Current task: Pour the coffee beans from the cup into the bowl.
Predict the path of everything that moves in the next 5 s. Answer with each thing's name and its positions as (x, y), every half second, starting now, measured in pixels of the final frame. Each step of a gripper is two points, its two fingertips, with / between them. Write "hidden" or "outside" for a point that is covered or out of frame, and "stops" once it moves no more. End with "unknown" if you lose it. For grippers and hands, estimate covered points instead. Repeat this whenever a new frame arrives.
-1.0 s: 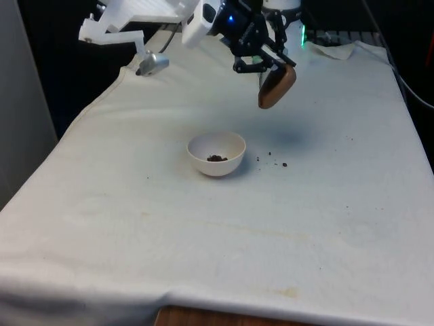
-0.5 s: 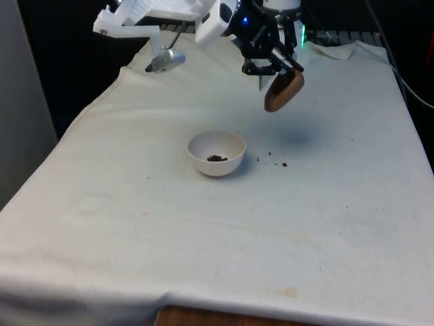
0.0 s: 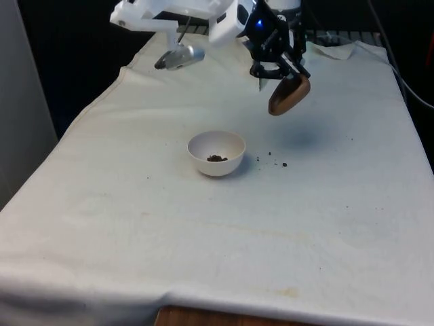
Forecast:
brown wooden cup: (290, 95) (295, 101) (305, 107) (315, 115) (325, 124) (336, 133) (342, 137) (347, 143) (344, 152) (328, 160) (318, 165)
black robot gripper: (302, 82)/(309, 76) (308, 89)/(316, 83) (318, 97)/(326, 91) (329, 106)/(336, 101) (339, 117)/(347, 111) (350, 127)/(357, 122) (356, 131)/(363, 127) (361, 139)/(368, 135) (358, 148)/(364, 144) (341, 156)/(348, 151) (325, 160)/(338, 153)

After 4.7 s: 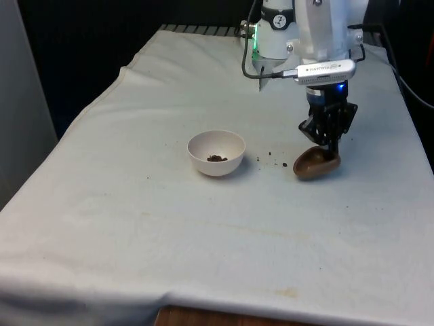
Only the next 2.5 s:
black robot gripper: (330, 160)/(336, 156) (321, 161)/(341, 151) (315, 160)/(345, 145) (306, 154)/(341, 138) (289, 146)/(325, 131) (276, 139)/(314, 125)

